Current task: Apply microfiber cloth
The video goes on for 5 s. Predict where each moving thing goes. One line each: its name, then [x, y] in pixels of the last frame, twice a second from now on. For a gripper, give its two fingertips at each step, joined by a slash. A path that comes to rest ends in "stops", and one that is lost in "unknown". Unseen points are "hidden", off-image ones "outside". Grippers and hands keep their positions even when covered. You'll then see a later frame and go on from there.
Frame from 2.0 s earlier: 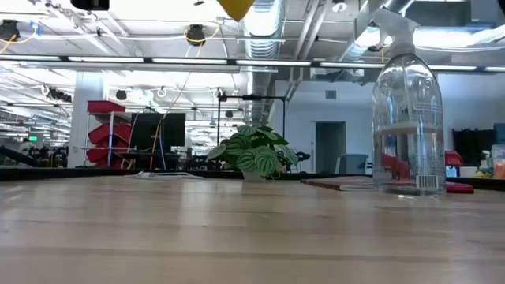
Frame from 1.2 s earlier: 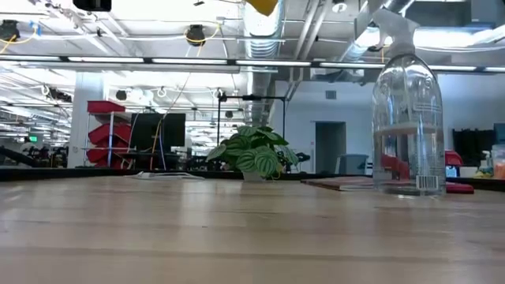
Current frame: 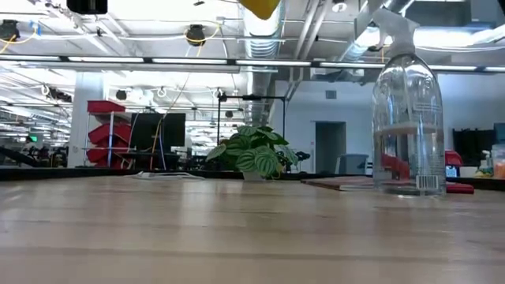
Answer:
yellow microfiber cloth: [259, 4] hidden hidden [230, 1] [180, 33] [118, 91] [122, 186] [130, 186] stops
right gripper: outside outside outside outside [140, 19]/[151, 17] [14, 73]/[33, 74] [43, 197]/[65, 194] [57, 25]/[142, 17] outside outside outside

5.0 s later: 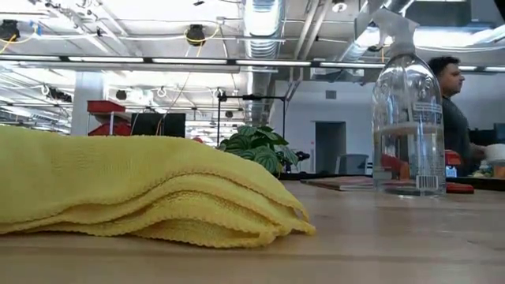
yellow microfiber cloth: [130, 186] [130, 186] [130, 186] [130, 186] [130, 186] [130, 186] [130, 186] [130, 186] [166, 175] [162, 178] [179, 177]
black smartphone: hidden [218, 29] [225, 43] [232, 58] [219, 72] [189, 84] [167, 64] [146, 45] [147, 44] [149, 47] [147, 58]
left gripper: outside outside outside [210, 34]/[201, 45] [198, 77]/[192, 78] [172, 87]/[168, 89] [157, 66]/[152, 71] [142, 46]/[137, 53] [142, 45]/[138, 52] [143, 47]/[138, 54] [144, 60]/[139, 66]
right gripper: outside [263, 49]/[260, 38] [267, 48]/[263, 39] [271, 47]/[264, 40] [269, 47]/[262, 39] outside outside [110, 136]/[154, 142] [189, 144]/[197, 148] outside [173, 176]/[193, 178]

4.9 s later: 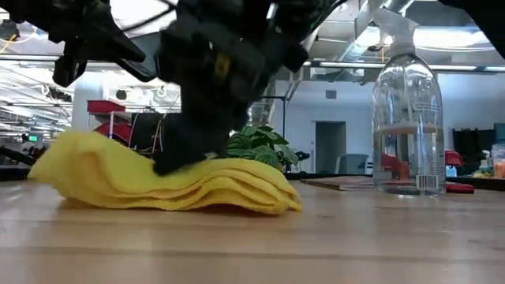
yellow microfiber cloth: [163, 178] [212, 175] stops
black smartphone: [146, 57] [151, 62] [153, 62] [155, 58] [156, 56] [156, 55] [156, 55] [156, 56] [162, 45] [186, 38] [209, 37]
clear spray bottle: [408, 110] [408, 110] [408, 110] [408, 110] [415, 111] [442, 84] [396, 83] [349, 83] [335, 82] stops
left gripper: [144, 58]/[139, 64] [144, 64]/[140, 70] [145, 62]/[140, 69] [147, 58]/[142, 65] [148, 56]/[143, 63] [148, 56]/[144, 62] [148, 56]/[144, 62] [148, 57]/[143, 63] [153, 46]/[149, 53] [177, 38]/[172, 45] [201, 37]/[196, 44]
right gripper: [157, 173]/[183, 175] [213, 117]/[225, 116] [268, 18]/[280, 15] [372, 15]/[368, 8] [404, 24]/[397, 18] outside outside outside outside outside outside

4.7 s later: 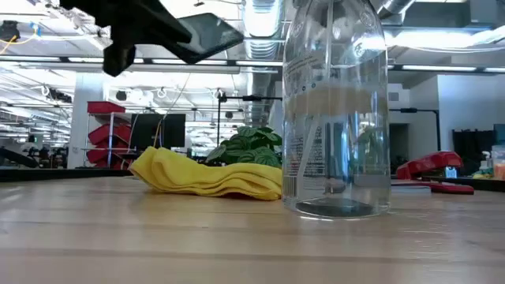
black smartphone: [199, 38] [216, 37] [234, 35] [244, 35] [240, 37] [233, 45] [227, 54] [224, 59] [216, 73] [196, 112] [196, 112]
clear spray bottle: [335, 82] [334, 82] [333, 81] [327, 81] [320, 81] [320, 80] [327, 79] [343, 81] [370, 83] [427, 91] [435, 106]
left gripper: [190, 38]/[185, 45] [209, 37]/[203, 44] [227, 35]/[221, 43] [238, 35]/[232, 42] [235, 38]/[229, 44] [227, 46]/[221, 52] [220, 55]/[214, 60] [215, 60]/[209, 65] [206, 74]/[200, 79] [186, 116]/[180, 120] [187, 116]/[181, 119]

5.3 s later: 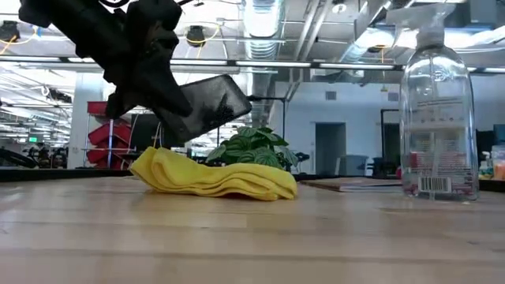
yellow microfiber cloth: [213, 176] [211, 184] [205, 182] [205, 182] [205, 182] [205, 171] [205, 125] [204, 79] [203, 41] [223, 35] [207, 28]
black smartphone: [199, 108] [196, 153] [200, 108] [142, 83] [115, 89] [117, 85] [138, 63] [159, 41] [175, 19] [181, 11] [180, 6]
left gripper: [189, 113]/[184, 116] [175, 161]/[170, 159] [181, 121]/[176, 120] [128, 80]/[123, 84] [102, 85]/[96, 89] [104, 82]/[99, 86] [128, 63]/[123, 68] [152, 44]/[148, 50] [170, 24]/[166, 31] [172, 9]/[169, 16] [175, 5]/[172, 12]
right gripper: outside outside outside outside [169, 153]/[176, 150] [171, 175]/[178, 173] [172, 117]/[179, 117] [173, 59]/[179, 61] [172, 7]/[178, 10] [196, 5]/[203, 8] outside

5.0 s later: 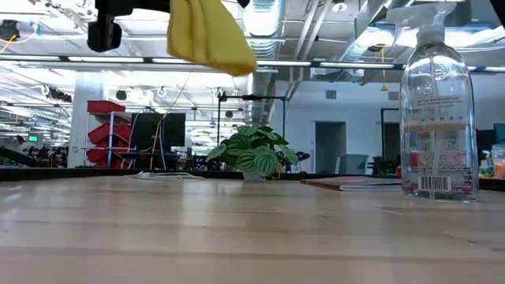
yellow microfiber cloth: [207, 28] [217, 30] [227, 32] [235, 33] [209, 24] [223, 27] [225, 19] [247, 23] [250, 16] [221, 21] [250, 27]
black smartphone: [180, 6] [181, 8] [182, 9] [181, 5] hidden [181, 2] hidden [191, 1] [193, 2] hidden [197, 2]
right gripper: outside outside outside [208, 4]/[215, 5] outside outside outside [218, 7]/[230, 8] outside outside outside

